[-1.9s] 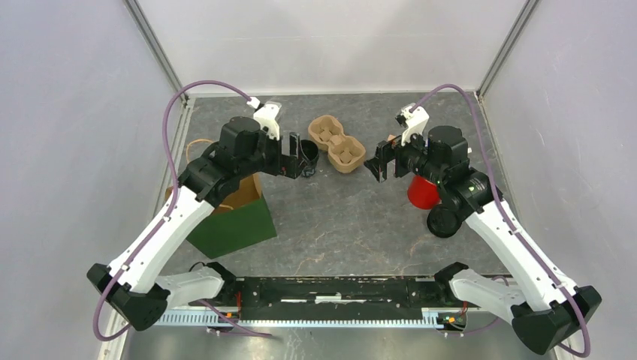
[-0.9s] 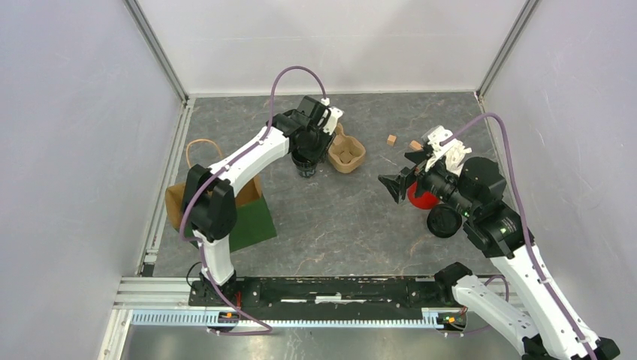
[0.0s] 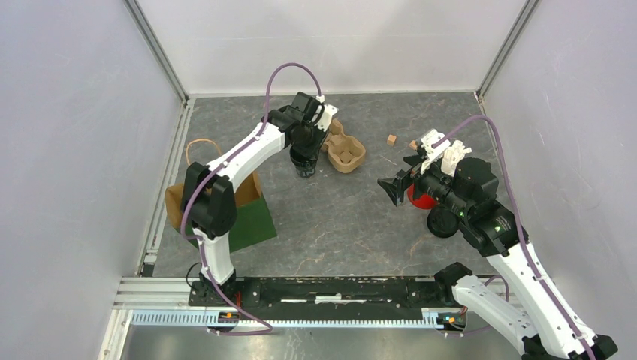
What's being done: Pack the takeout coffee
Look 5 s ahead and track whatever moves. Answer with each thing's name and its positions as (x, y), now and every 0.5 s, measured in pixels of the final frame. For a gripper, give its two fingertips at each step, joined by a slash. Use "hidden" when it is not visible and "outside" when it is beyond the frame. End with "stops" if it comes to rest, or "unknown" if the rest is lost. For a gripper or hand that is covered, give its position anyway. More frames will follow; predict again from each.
black coffee cup: (306, 161) (306, 161) (306, 161) (307, 162) (307, 162) (307, 163) (308, 163) (310, 162) (311, 161) (312, 158) (313, 136)
robot's left gripper: (312, 154)/(317, 157) (314, 158)/(316, 159) (316, 158)/(316, 158) (318, 159)/(318, 159) (318, 160)/(318, 160) (318, 160)/(318, 161) (319, 161)/(319, 161) (320, 159)/(320, 159) (320, 154)/(320, 154) (322, 152)/(322, 152) (325, 139)/(325, 139)

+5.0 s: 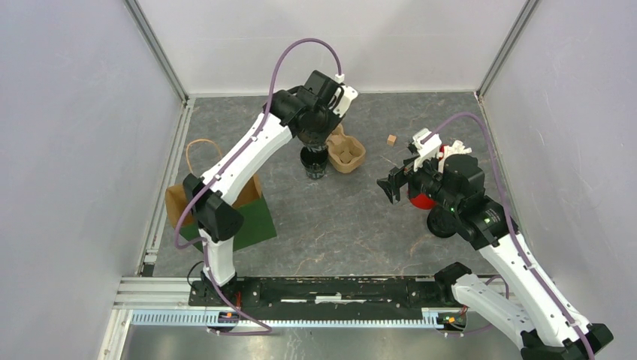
black coffee cup: (314, 134) (321, 170) (329, 214) (334, 217) (338, 220) stops
robot's left gripper: (325, 139)/(325, 139) (332, 174)/(332, 174) (338, 218)/(338, 218) (347, 223)/(351, 227) (346, 193)/(369, 213) (304, 154)/(331, 167) (291, 173)/(315, 193) stops
robot's right gripper: (378, 180)/(403, 162) (390, 183)/(418, 168) (405, 184)/(436, 174) (409, 181)/(441, 174) (411, 189)/(443, 186) (418, 207)/(434, 207) (427, 215)/(435, 215) (429, 214)/(434, 215) stops

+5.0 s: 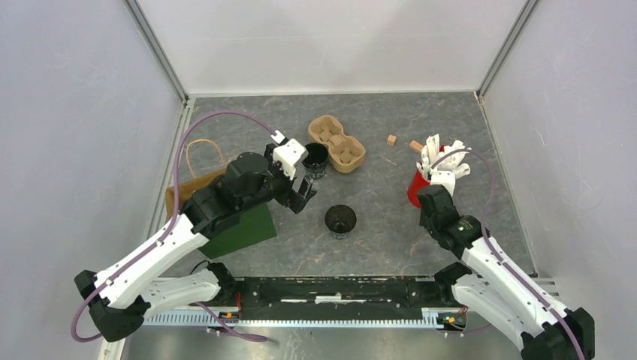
black cup lid: hidden hidden hidden (376, 189) (369, 184) (368, 182) (367, 182) (366, 183) (364, 184) (357, 189) (345, 183)
robot's left gripper: (293, 170)/(315, 190) (293, 170)/(315, 190) (295, 171)/(317, 193) (319, 185)/(332, 213) (331, 172)/(343, 202) (348, 175)/(356, 211) (354, 166)/(363, 203) (360, 166)/(368, 202) (361, 169)/(368, 201) (355, 174)/(361, 205) (329, 161)/(342, 189)
robot's right gripper: (430, 212)/(430, 212) (431, 212)/(431, 212) (421, 204)/(421, 204) (383, 193)/(383, 193) (375, 183)/(375, 183) (378, 180)/(378, 180) (374, 181)/(374, 181) (374, 181)/(374, 181) (372, 182)/(372, 182) (370, 185)/(372, 184) (384, 188)/(404, 182)

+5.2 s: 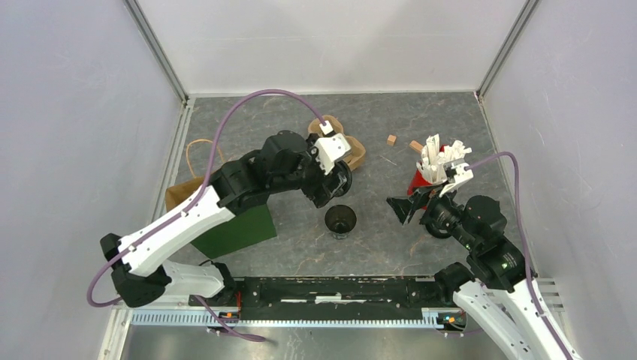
black cup lid: (339, 179) (340, 201) (342, 213) (341, 216) stops
robot's left gripper: (326, 166)/(341, 190) (324, 192)/(341, 211) (337, 201)/(353, 221) (336, 204)/(351, 223) (335, 205)/(351, 224) (332, 208)/(349, 228) (333, 205)/(351, 226) (318, 172)/(336, 182) (307, 196)/(323, 203) (319, 207)/(330, 213) (326, 210)/(334, 214)
robot's right gripper: (388, 197)/(411, 188) (392, 205)/(417, 191) (396, 208)/(421, 193) (399, 208)/(425, 192) (400, 207)/(426, 192) (400, 207)/(426, 193) (399, 209)/(424, 194) (381, 216)/(397, 207) (364, 217)/(378, 210) (354, 220)/(367, 212) (350, 218)/(362, 211)

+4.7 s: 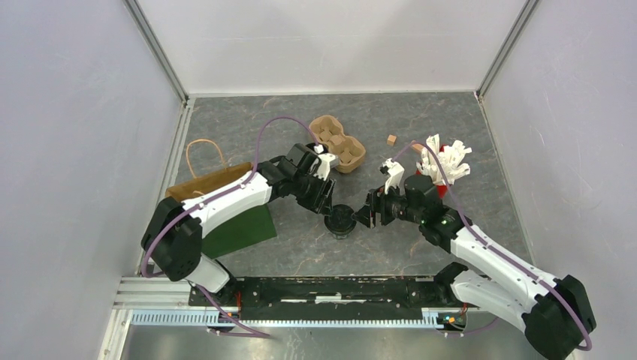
black cup lid: (339, 218) (343, 219) (345, 218) (345, 218) (345, 218) (348, 218) stops
robot's left gripper: (322, 209)/(332, 214) (327, 210)/(335, 214) (329, 211)/(336, 216) (330, 212)/(337, 216) (332, 212)/(338, 215) (335, 212)/(341, 216) (337, 212)/(342, 216) stops

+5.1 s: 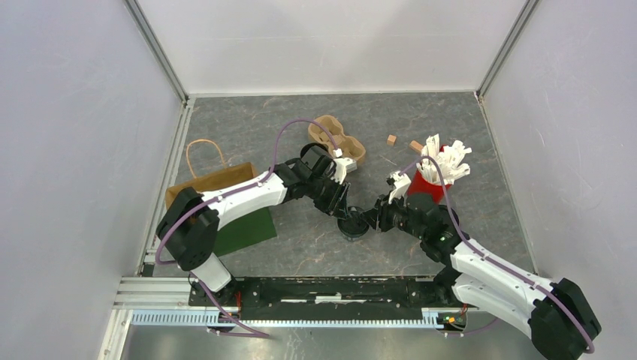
black coffee cup: (352, 224) (353, 225) (352, 225) (351, 225) (350, 224) (362, 211) (382, 198) stops
black cup lid: (352, 221) (353, 222) (352, 222) (351, 221) (350, 220) (363, 206) (383, 194) stops
robot's left gripper: (341, 215)/(347, 218) (338, 199)/(352, 206) (307, 148)/(335, 160) (264, 149)/(295, 161) (251, 160)/(281, 172) (261, 167)/(287, 178) (265, 163)/(291, 176) (262, 164)/(291, 178) (251, 154)/(282, 168) (241, 155)/(273, 169) (241, 163)/(273, 175)
robot's right gripper: (360, 215)/(365, 212) (357, 215)/(372, 206) (351, 217)/(372, 200) (343, 225)/(363, 205) (341, 228)/(358, 210) (353, 212)/(372, 198) (374, 195)/(395, 185) (372, 189)/(397, 176) (351, 156)/(373, 144) (334, 141)/(349, 131) (331, 137)/(342, 129)

